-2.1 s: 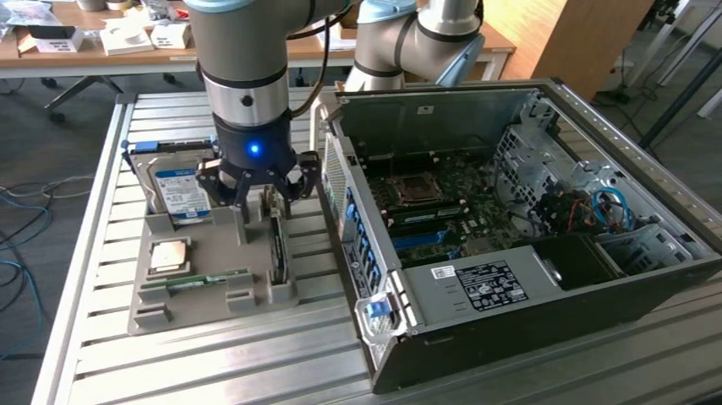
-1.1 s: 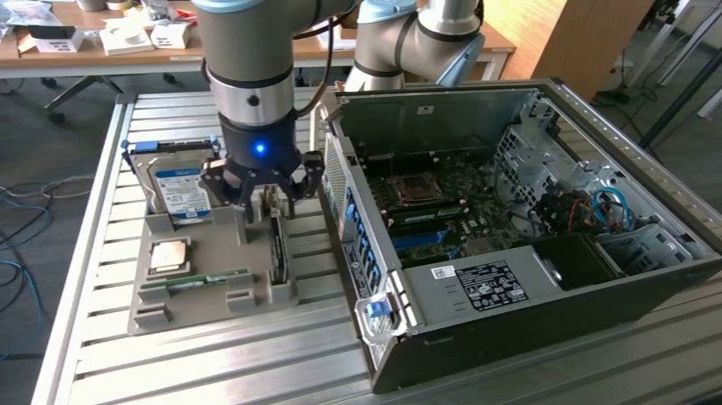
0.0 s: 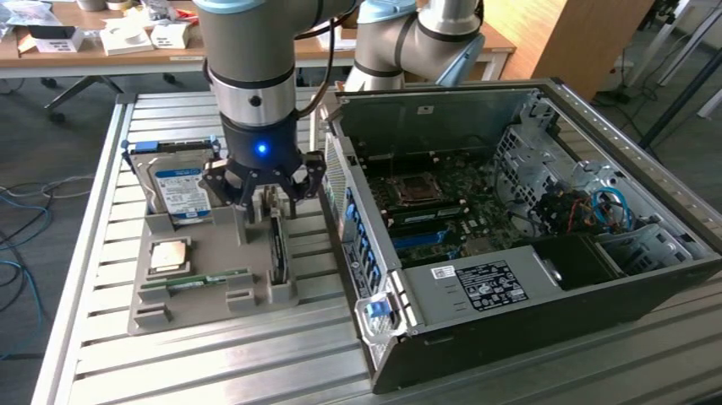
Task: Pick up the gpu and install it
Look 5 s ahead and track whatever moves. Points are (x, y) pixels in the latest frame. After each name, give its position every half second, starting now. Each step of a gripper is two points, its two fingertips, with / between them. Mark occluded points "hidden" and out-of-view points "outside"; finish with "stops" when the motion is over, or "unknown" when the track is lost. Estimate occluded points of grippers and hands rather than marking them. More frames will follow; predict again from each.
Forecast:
gripper: (291, 216)/(253, 219) (291, 218)/(254, 221) (291, 221)/(254, 224) (291, 223)/(255, 227) (291, 224)/(255, 227) (291, 225)/(255, 229) (291, 227)/(255, 230) (292, 227)/(256, 230) (293, 228)/(257, 231) (294, 234)/(257, 238) (294, 235)/(258, 239)

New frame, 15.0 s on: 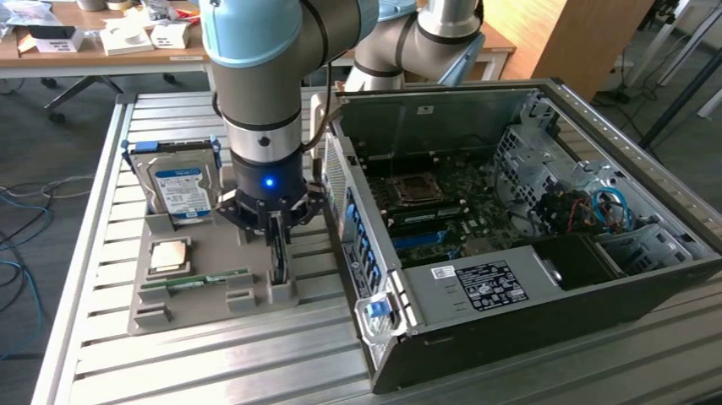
graphics card: (275, 237) (279, 239) (279, 239) (279, 238) (279, 237) (278, 235) (278, 231) (278, 227) (277, 222) (276, 217) (276, 212)
gripper: (288, 240)/(268, 242) (284, 241)/(272, 242) (284, 241)/(272, 242) (284, 241)/(272, 242) (284, 240)/(271, 241) (284, 237)/(271, 238) (283, 234)/(271, 235) (283, 229)/(270, 230) (283, 224)/(270, 225) (282, 217)/(269, 219) (282, 211)/(268, 212)

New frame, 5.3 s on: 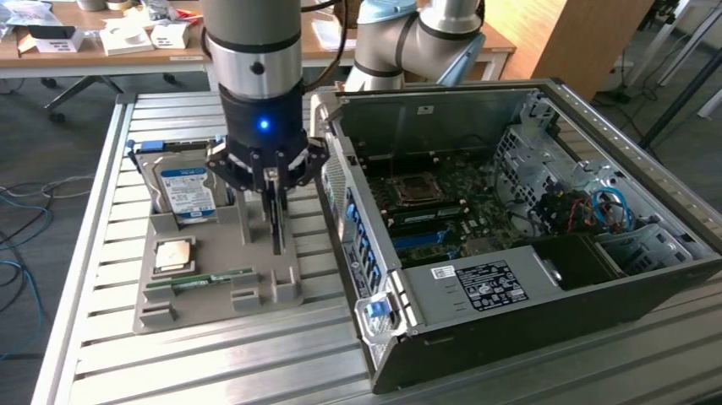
graphics card: (275, 208) (275, 201) (274, 194) (273, 187) (272, 180) (272, 172) (271, 164) (271, 157) (271, 152) stops
gripper: (282, 207)/(268, 208) (281, 200)/(267, 201) (281, 193)/(266, 194) (280, 185)/(266, 186) (280, 178)/(265, 179) (279, 170)/(264, 171) (279, 162)/(263, 163) (278, 154)/(262, 155) (278, 147)/(262, 148) stops

